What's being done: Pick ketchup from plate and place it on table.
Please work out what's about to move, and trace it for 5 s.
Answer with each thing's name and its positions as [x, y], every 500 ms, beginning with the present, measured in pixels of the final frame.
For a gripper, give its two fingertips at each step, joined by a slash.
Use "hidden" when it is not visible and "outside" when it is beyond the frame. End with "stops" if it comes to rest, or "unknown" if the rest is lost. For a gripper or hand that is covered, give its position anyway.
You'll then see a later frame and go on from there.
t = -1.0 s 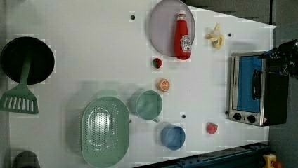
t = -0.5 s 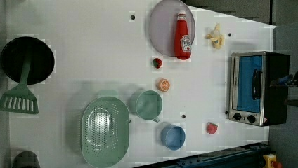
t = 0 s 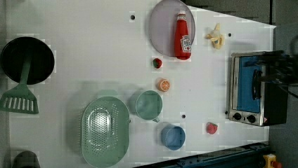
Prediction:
red ketchup bottle: [183, 38] [183, 38] [183, 38] [183, 38] [182, 36] [181, 32] [182, 30] [191, 31] [219, 30] [248, 42] [240, 59]
black robot gripper: [244, 65]/[258, 79] [204, 70]/[220, 77] [195, 54]/[210, 59] [184, 48]/[198, 51] [176, 47]/[188, 49] [174, 45]/[185, 47] [174, 42]/[185, 44] [183, 43]/[194, 44] [209, 42]/[220, 44] [236, 52]/[246, 54] [229, 68]/[240, 70]

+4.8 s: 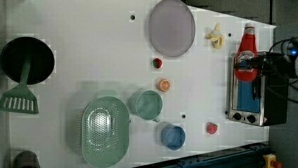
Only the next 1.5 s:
red ketchup bottle: [247, 56] [230, 64] [213, 73] [195, 82]
black robot gripper: [234, 65]/[245, 67] [221, 71]/[233, 75] [208, 76]/[221, 82] [195, 82]/[209, 90]

